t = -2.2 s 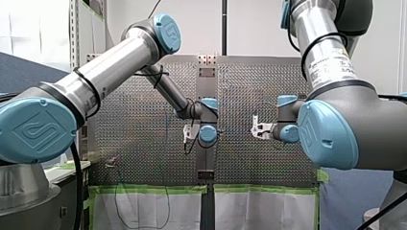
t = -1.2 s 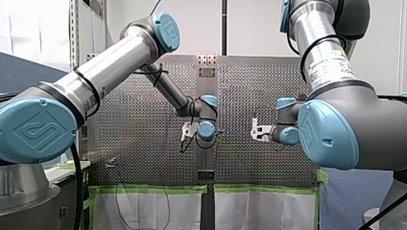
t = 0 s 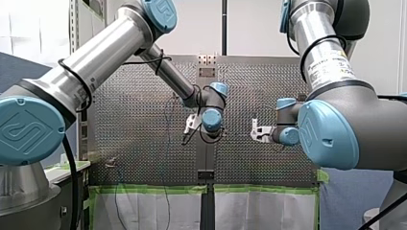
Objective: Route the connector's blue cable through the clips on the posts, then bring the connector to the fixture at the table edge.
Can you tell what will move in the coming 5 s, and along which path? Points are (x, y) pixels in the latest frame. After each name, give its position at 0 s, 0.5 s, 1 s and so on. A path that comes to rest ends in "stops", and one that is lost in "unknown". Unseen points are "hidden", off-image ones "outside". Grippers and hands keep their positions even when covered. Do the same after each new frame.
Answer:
robot's left gripper: (215, 133) (220, 136) (219, 133) (218, 134) (221, 130) (218, 119) (215, 108) (208, 98) (202, 92) (196, 93) (188, 116)

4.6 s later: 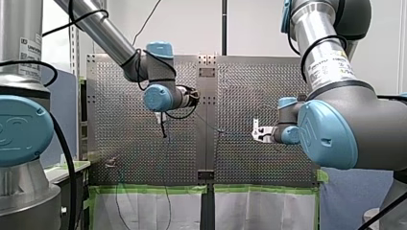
thin blue cable with connector: (169, 159) (171, 156) (174, 152) (177, 148) (179, 145) (181, 145) (183, 145) stops
robot's left gripper: (195, 97) (187, 121) (179, 133) (174, 137) (173, 137) (172, 137) (171, 137) stops
robot's right gripper: (263, 134) (267, 130) (272, 113) (282, 95) (293, 94) (298, 100) (301, 99) stops

